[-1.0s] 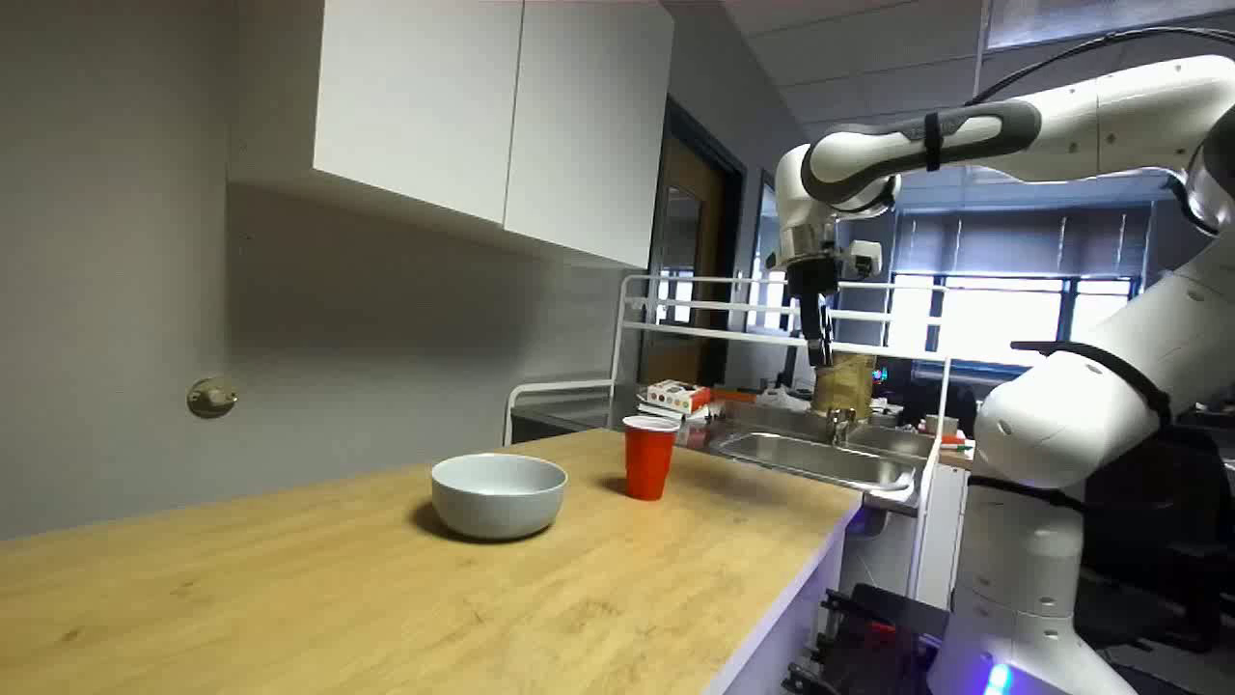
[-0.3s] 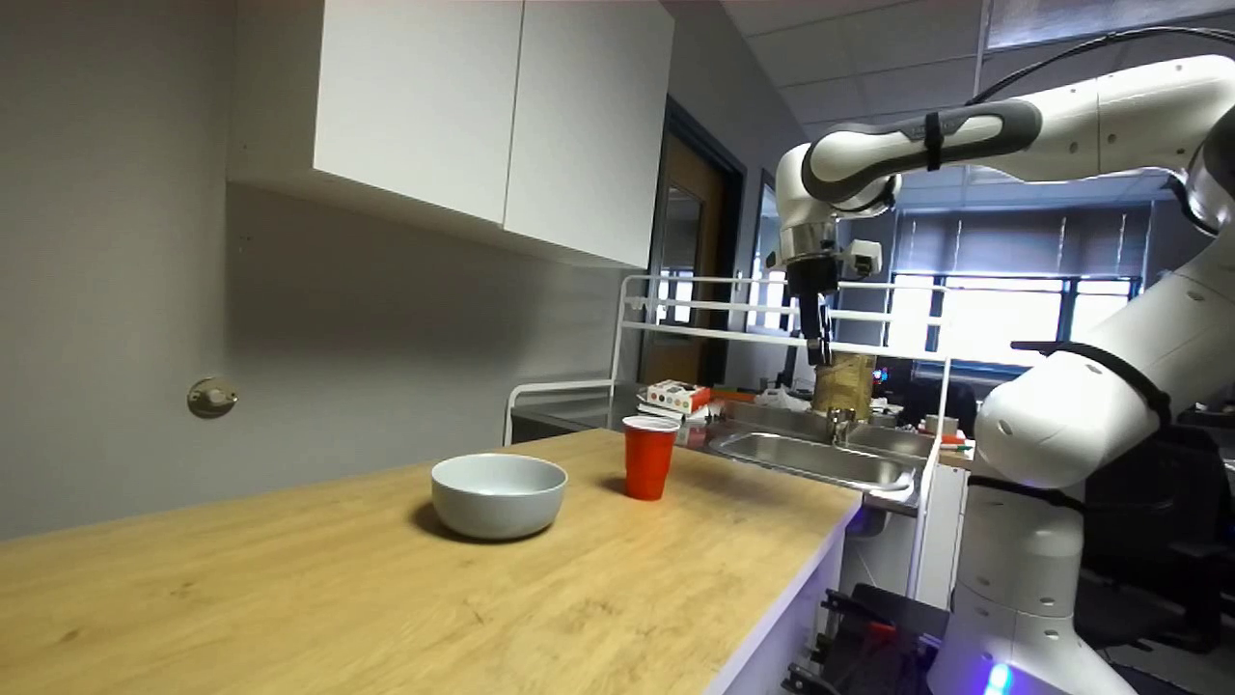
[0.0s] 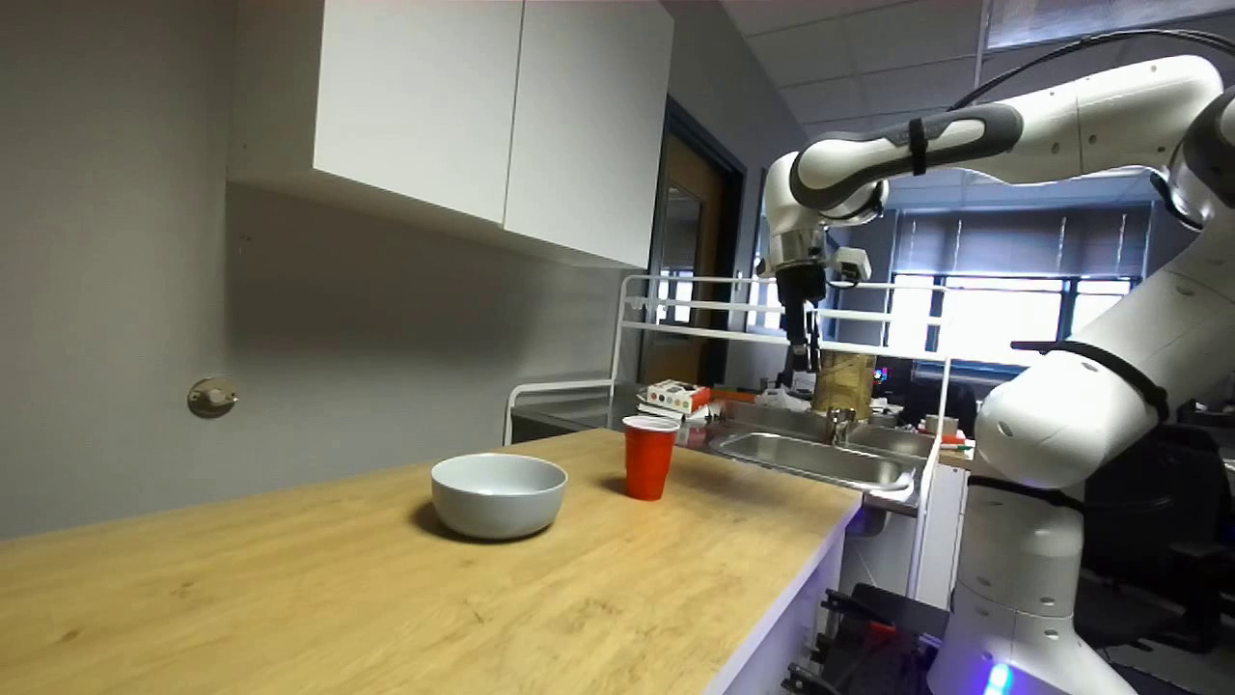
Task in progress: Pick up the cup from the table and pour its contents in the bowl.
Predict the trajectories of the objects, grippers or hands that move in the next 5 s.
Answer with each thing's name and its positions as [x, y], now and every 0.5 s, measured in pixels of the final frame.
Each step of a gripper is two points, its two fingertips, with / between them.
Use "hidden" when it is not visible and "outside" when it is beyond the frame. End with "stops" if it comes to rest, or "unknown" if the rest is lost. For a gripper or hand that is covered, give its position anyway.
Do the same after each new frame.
red plastic cup: [648, 456] [648, 456] [648, 456] [648, 456] [649, 455] [650, 453] [650, 448] [635, 420] [619, 398] [594, 390] [556, 384]
gripper: [813, 370]/[803, 369] [757, 387]/[734, 384] [714, 398]/[680, 395] [689, 417]/[650, 421] [690, 421]/[651, 424] [684, 434]/[666, 436] [671, 428]/[669, 428] [657, 400]/[654, 400] [641, 369]/[638, 370] [618, 369]/[616, 371] [577, 358]/[574, 361]

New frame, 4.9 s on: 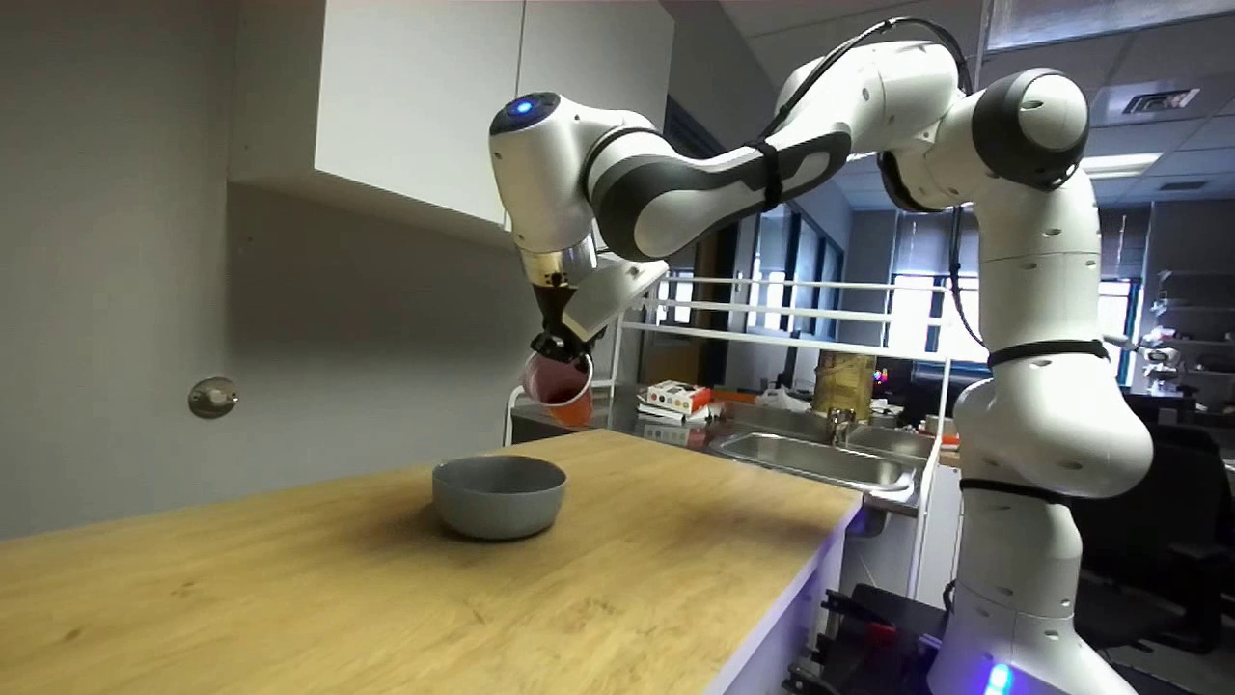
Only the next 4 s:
red plastic cup: [562, 386] [526, 369] [534, 356] [562, 351] hidden hidden hidden hidden hidden
brown almond: hidden hidden hidden hidden hidden [674, 532] [743, 519] stops
brown almond: hidden hidden hidden hidden hidden [422, 499] [253, 567] [158, 589] [158, 589]
gripper: [583, 361]/[580, 363] [548, 344]/[545, 347] [557, 330]/[554, 333] [592, 324]/[589, 326] [604, 303]/[601, 306] [599, 295]/[596, 297] stops

